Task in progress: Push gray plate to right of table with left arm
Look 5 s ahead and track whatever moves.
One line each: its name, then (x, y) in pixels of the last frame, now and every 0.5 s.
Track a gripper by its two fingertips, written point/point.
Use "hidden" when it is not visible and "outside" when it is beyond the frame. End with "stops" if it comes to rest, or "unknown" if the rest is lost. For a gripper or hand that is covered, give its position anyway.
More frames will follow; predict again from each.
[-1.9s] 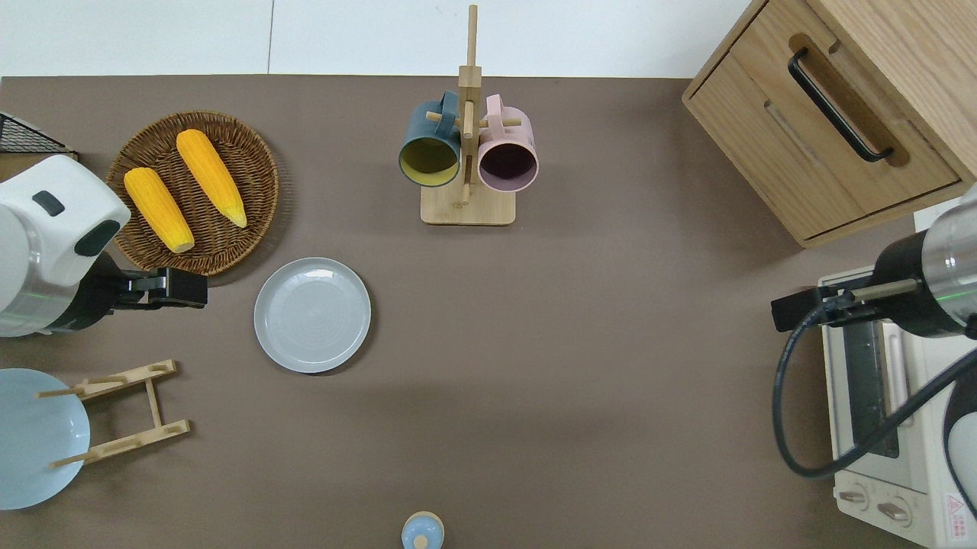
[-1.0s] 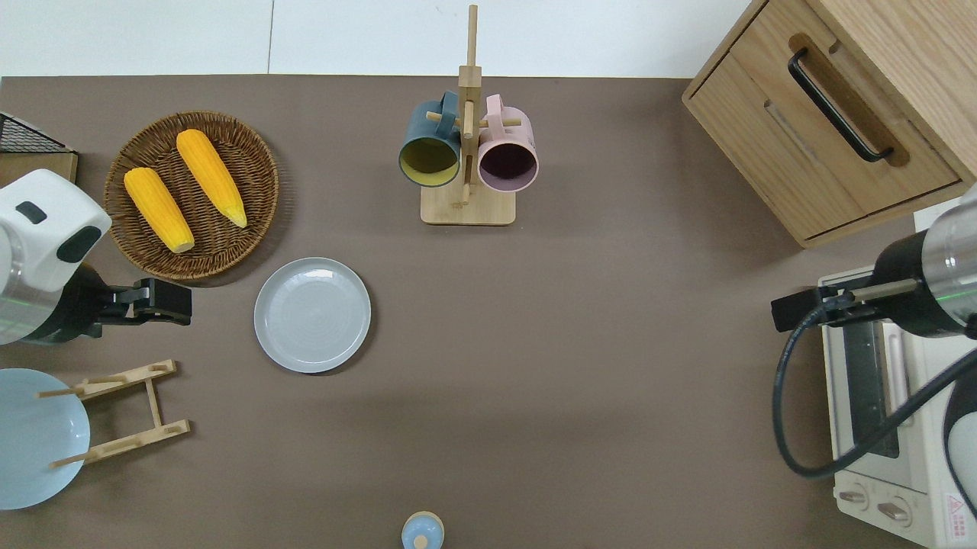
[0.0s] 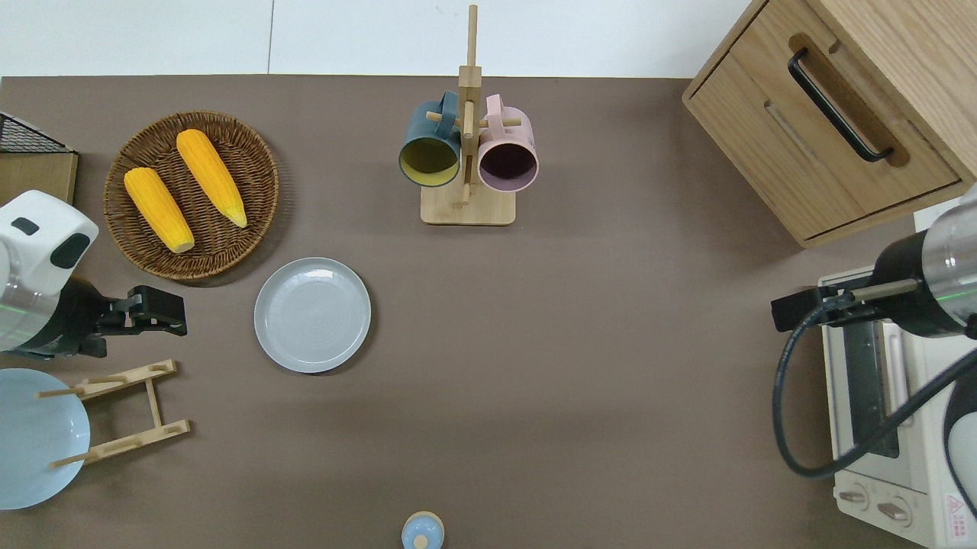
gray plate: (313, 314) (313, 314) (313, 314) (313, 314) (313, 314) (313, 314) (313, 314) (313, 315) (316, 316) (341, 318) (381, 326)
robot's left gripper: (208, 328)/(139, 354) (250, 340)/(191, 371) (295, 353)/(244, 385) (292, 353)/(247, 391) (288, 346)/(250, 388) (292, 341)/(257, 382) (292, 345)/(265, 376) (283, 355)/(280, 358) (282, 355)/(281, 357) (321, 358)/(319, 360) (364, 370)/(363, 372)

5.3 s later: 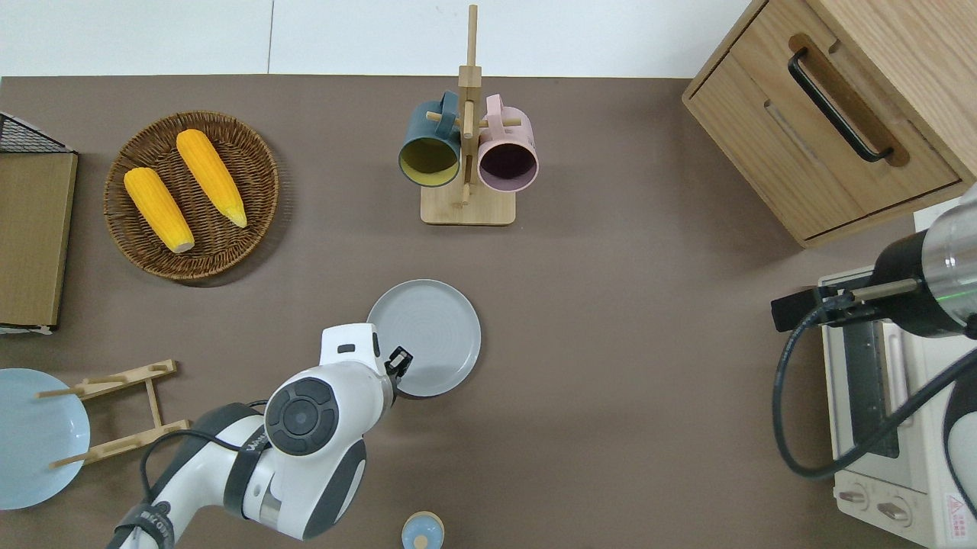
gray plate: (423, 337) (474, 342) (526, 347) (575, 353) (594, 356) (613, 360) stops
robot's left gripper: (396, 380)/(394, 382) (461, 393)/(459, 395) (517, 394)/(516, 396) (558, 396)/(556, 398) (583, 401)/(581, 403) (588, 405)/(586, 408) (599, 388)/(573, 421) (596, 357)/(559, 400) (559, 338)/(508, 368) (482, 327)/(417, 342) (396, 321)/(322, 333)

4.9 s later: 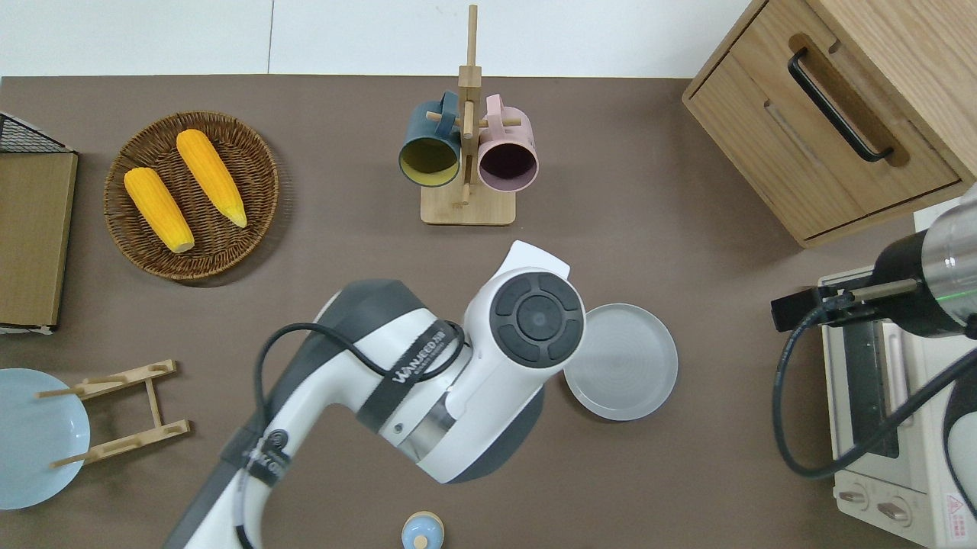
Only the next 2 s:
robot's left gripper: (425, 326)/(353, 340) (286, 314)/(203, 324) (142, 349)/(48, 357) (113, 377)/(17, 385) (150, 374)/(62, 381)

